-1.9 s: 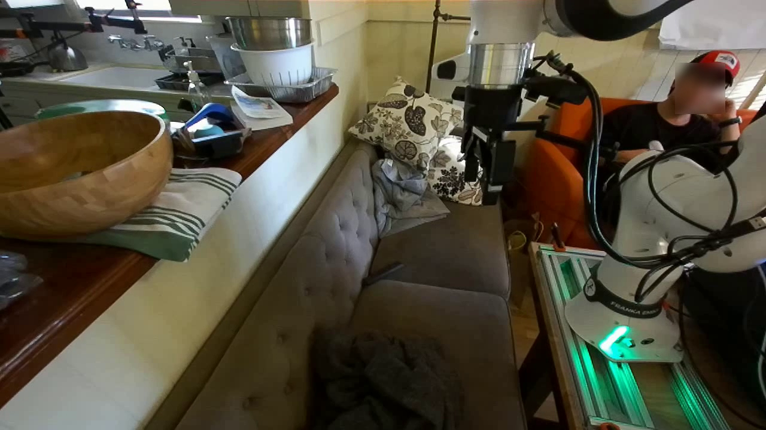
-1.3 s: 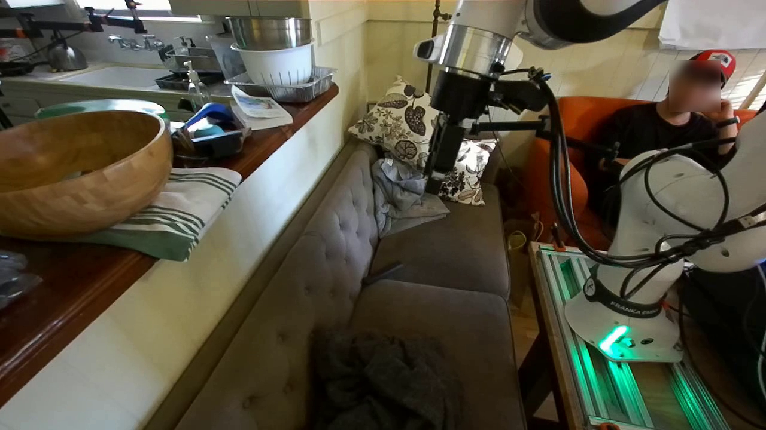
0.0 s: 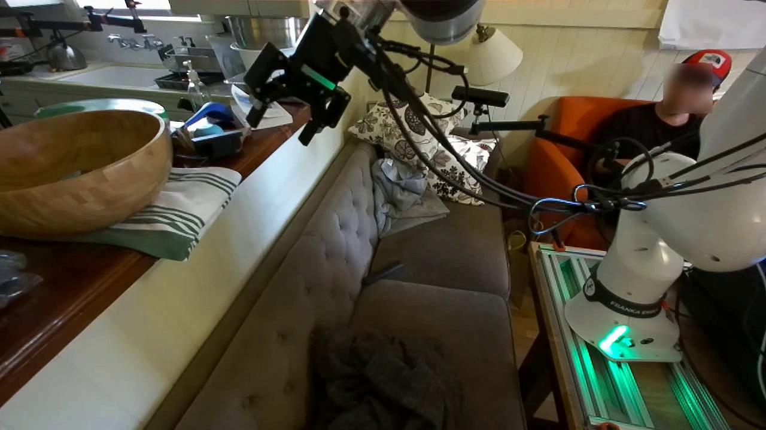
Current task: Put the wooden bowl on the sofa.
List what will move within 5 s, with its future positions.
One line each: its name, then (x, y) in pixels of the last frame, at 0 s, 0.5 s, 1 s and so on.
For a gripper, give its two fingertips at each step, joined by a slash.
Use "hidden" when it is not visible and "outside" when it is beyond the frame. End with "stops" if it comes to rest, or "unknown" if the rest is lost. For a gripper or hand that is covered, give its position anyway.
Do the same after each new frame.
wooden bowl: (72, 174) (72, 174) (72, 174) (72, 174) (72, 174) (72, 174) (72, 174) (72, 175) (69, 176) (66, 177) (59, 163)
green and white snack packet: (74, 191) (74, 191) (74, 191) (74, 191) (74, 191) (74, 191) (74, 191) (74, 191) (72, 193) (70, 194) (62, 180)
gripper: (303, 141)/(256, 125) (241, 124)/(185, 89) (240, 132)/(184, 99) (212, 137)/(152, 106) (183, 155)/(116, 128) (183, 158)/(117, 132) (192, 159)/(130, 137) (195, 182)/(134, 167) (180, 183)/(139, 173) (169, 180)/(157, 177) (166, 175)/(155, 172)

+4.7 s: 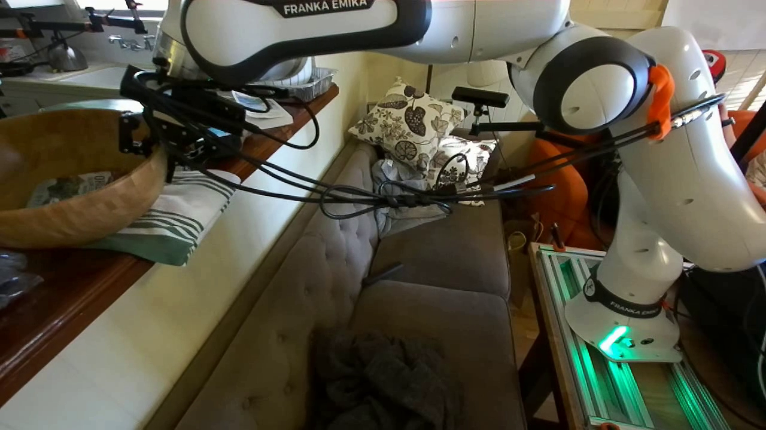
wooden bowl: (65, 178) (55, 149) (51, 110) (81, 68) (148, 55) (178, 47) (251, 81) (378, 125) (421, 148) (416, 154) (425, 221)
green and white snack packet: (69, 195) (56, 168) (48, 131) (60, 94) hidden hidden hidden (420, 158) (420, 166) (416, 173) (425, 235)
gripper: (169, 178)/(158, 176) (161, 163)/(150, 160) (149, 123)/(138, 119) (194, 78)/(183, 73) (271, 73)/(263, 68) (292, 67)/(285, 62) (318, 99)/(311, 95) (419, 117)/(417, 115) (443, 121)/(441, 122) (439, 125)/(437, 126) (443, 188)/(441, 190)

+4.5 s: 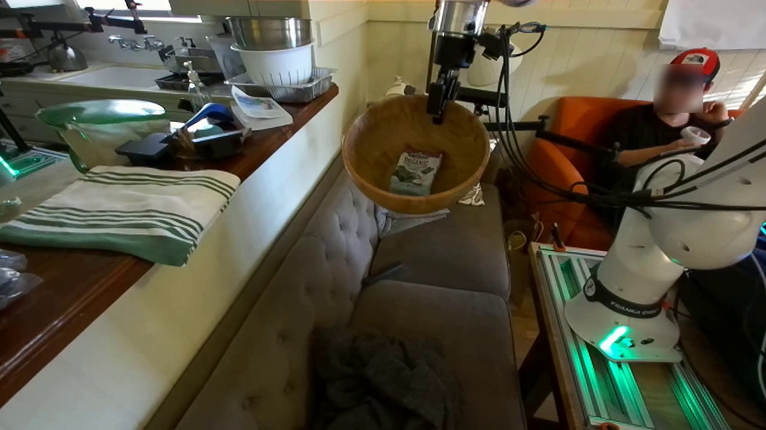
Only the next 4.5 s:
wooden bowl: (415, 154) (425, 222) (424, 237) (417, 233) (410, 241) (396, 261) (395, 276) (373, 286) (379, 311) (392, 313)
green and white snack packet: (415, 173) (425, 236) (424, 248) (418, 246) (412, 252) (399, 273) (400, 286) (379, 297) (384, 323) (394, 323)
gripper: (439, 127)/(437, 128) (444, 191)/(442, 193) (452, 215)/(449, 217) (448, 215)/(445, 216) (449, 230)/(445, 230) (436, 252)/(432, 253) (433, 267)/(429, 267) (416, 278)/(412, 279) (420, 303)/(416, 304) (440, 308)/(430, 311)

